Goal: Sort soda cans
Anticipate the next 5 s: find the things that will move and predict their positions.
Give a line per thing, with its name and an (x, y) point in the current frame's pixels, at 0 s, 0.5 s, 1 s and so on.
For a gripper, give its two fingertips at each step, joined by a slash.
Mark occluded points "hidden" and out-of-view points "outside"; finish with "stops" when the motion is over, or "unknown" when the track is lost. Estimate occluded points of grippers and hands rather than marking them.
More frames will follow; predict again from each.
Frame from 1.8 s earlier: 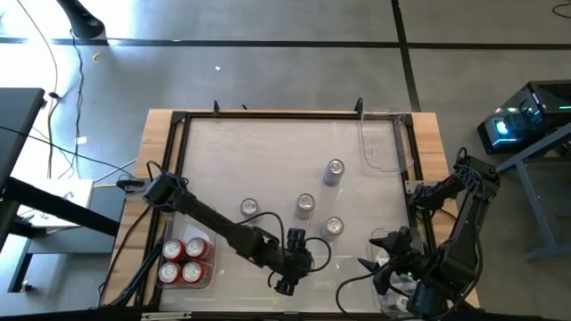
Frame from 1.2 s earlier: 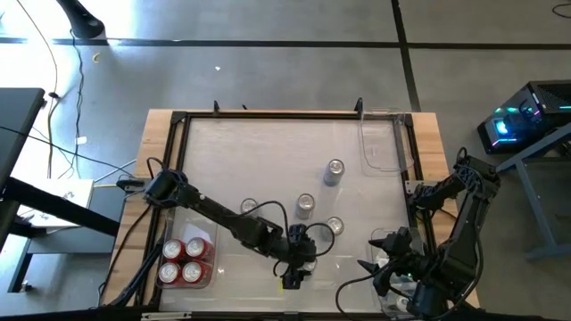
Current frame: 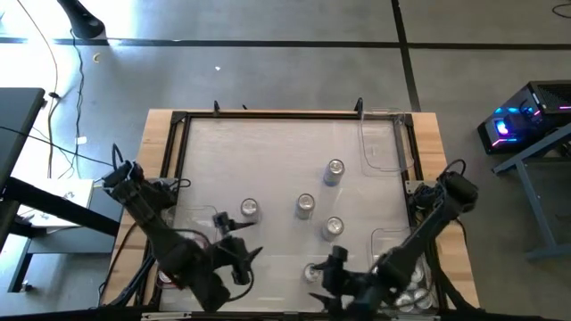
blue soda can: (311, 274) (311, 274) (313, 274) (337, 280) (380, 266) (391, 271) (392, 277) (391, 277) (389, 281) stops
robot's left gripper: (255, 223)/(263, 245) (236, 223)/(247, 245) stops
robot's right gripper: (310, 295)/(313, 271) (304, 283)/(308, 260) (303, 282)/(306, 263) (328, 289)/(329, 271) (377, 266)/(382, 250) (387, 275)/(394, 261) (389, 279)/(397, 266) (388, 279)/(395, 266) (384, 284)/(393, 272) (383, 278)/(395, 263) (380, 271)/(392, 256)

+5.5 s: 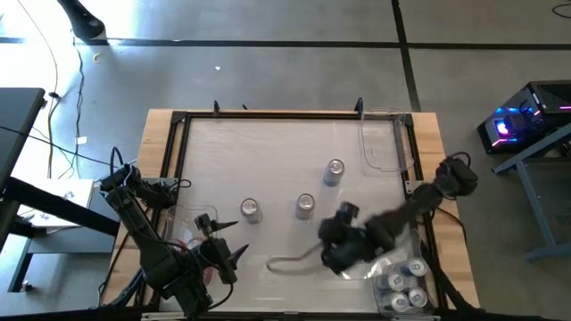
silver soda can: hidden hidden hidden hidden hidden hidden (348, 235) hidden hidden (389, 149) (398, 159)
robot's right gripper: (322, 244)/(328, 225) (324, 231)/(328, 213) (328, 235)/(331, 217) (330, 237)/(333, 219) (330, 238)/(333, 220) (334, 237)/(337, 219) (341, 246)/(344, 225) (348, 248)/(350, 229) (347, 213)/(352, 195) (377, 154)/(389, 141) (396, 165)/(408, 153)

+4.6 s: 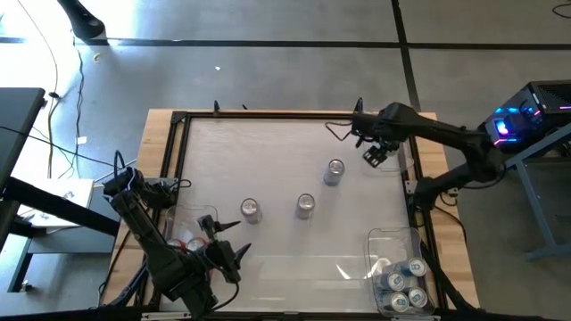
silver soda can: (389, 149) (399, 161) (402, 164) (401, 164) (398, 165) stops
robot's left gripper: (241, 221)/(251, 241) (241, 219)/(251, 240) (240, 218)/(251, 239) (240, 218)/(250, 239) (240, 218)/(250, 239) (240, 219)/(250, 239) (233, 218)/(244, 239) (228, 217)/(240, 236) stops
robot's right gripper: (382, 154)/(394, 141) (399, 169)/(410, 157) (399, 170)/(412, 156) (400, 170)/(414, 155) (394, 170)/(406, 155) (398, 171)/(412, 156) (372, 149)/(388, 137) (320, 163)/(330, 148) (326, 172)/(339, 158) (327, 175)/(336, 163) (371, 144)/(384, 132)

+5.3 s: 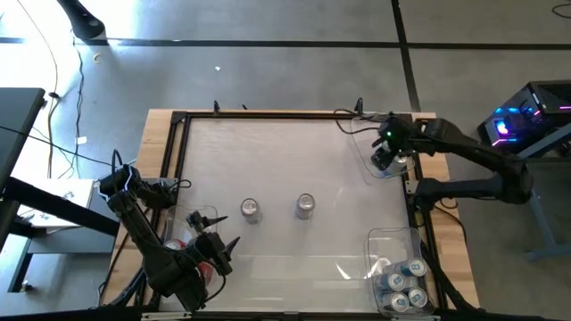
silver soda can: (305, 206) (305, 206) (305, 206) (305, 206) (305, 206) (305, 206) (305, 204) (312, 187) (345, 143) hidden hidden
robot's right gripper: (378, 153)/(391, 143) (374, 168)/(386, 159) (369, 167)/(386, 155) (330, 164)/(341, 147) (301, 210)/(307, 187) (296, 215)/(303, 193) (296, 212)/(301, 198) (296, 196)/(302, 181) (346, 133)/(359, 123) (375, 130)/(390, 125) (378, 140)/(392, 135)

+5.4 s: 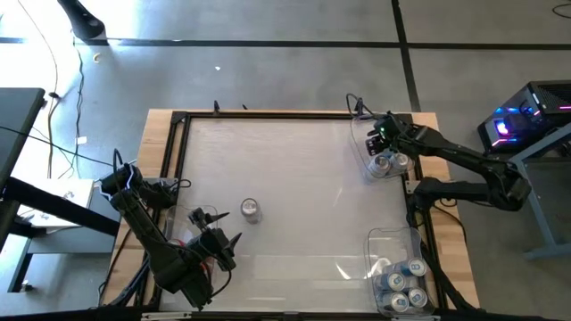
silver soda can: (251, 210) (251, 210) (251, 210) (251, 210) (251, 210) (251, 210) (251, 210) (251, 210) (251, 210) (256, 193) (272, 172)
robot's left gripper: (230, 212)/(241, 231) (229, 212)/(241, 231) (230, 213)/(241, 231) (213, 203)/(225, 221) stops
robot's right gripper: (378, 141)/(394, 135) (378, 141)/(394, 136) (380, 134)/(398, 129) (350, 136)/(362, 125) (295, 199)/(299, 176) (256, 218)/(258, 194) (238, 224)/(238, 199) (243, 216)/(246, 193) (244, 217)/(249, 196) (242, 217)/(245, 199) (257, 174)/(265, 158)

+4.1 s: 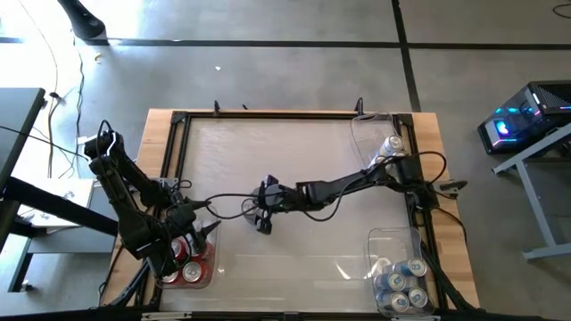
silver soda can: (251, 210) (257, 189) (283, 168) (340, 149) (368, 146) (371, 150) (372, 152) stops
robot's right gripper: (244, 216)/(248, 196) (243, 215)/(246, 198) (266, 161)/(276, 146) (341, 131)/(356, 123) (365, 136)/(381, 132) (367, 143)/(382, 139) (367, 144)/(382, 141) (366, 146)/(384, 141) (341, 139)/(357, 131) (328, 141)/(339, 133) (348, 135)/(359, 128)

